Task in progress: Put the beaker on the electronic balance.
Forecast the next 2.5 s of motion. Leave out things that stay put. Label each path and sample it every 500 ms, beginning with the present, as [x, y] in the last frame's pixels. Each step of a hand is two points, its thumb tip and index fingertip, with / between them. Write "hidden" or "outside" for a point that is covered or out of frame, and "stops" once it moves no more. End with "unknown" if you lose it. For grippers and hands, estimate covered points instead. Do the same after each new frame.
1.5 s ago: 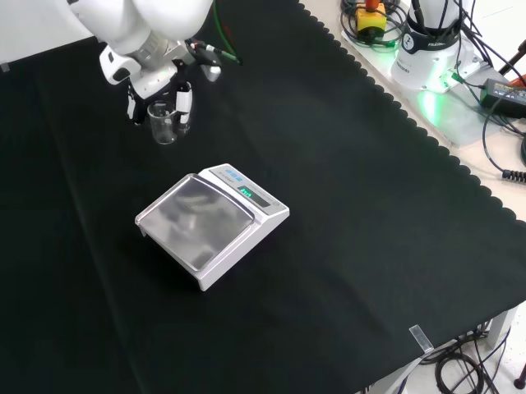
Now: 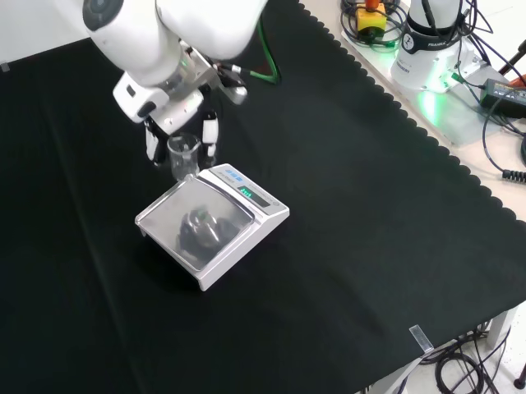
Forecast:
clear glass beaker: [184, 158] [190, 190] [196, 222] [206, 227] stops
five-fingered robot hand: [207, 162]/[160, 161] [212, 192]/[167, 194] [216, 222]/[174, 227] [228, 233]/[184, 244] [242, 228]/[178, 248] [242, 210]/[171, 227]

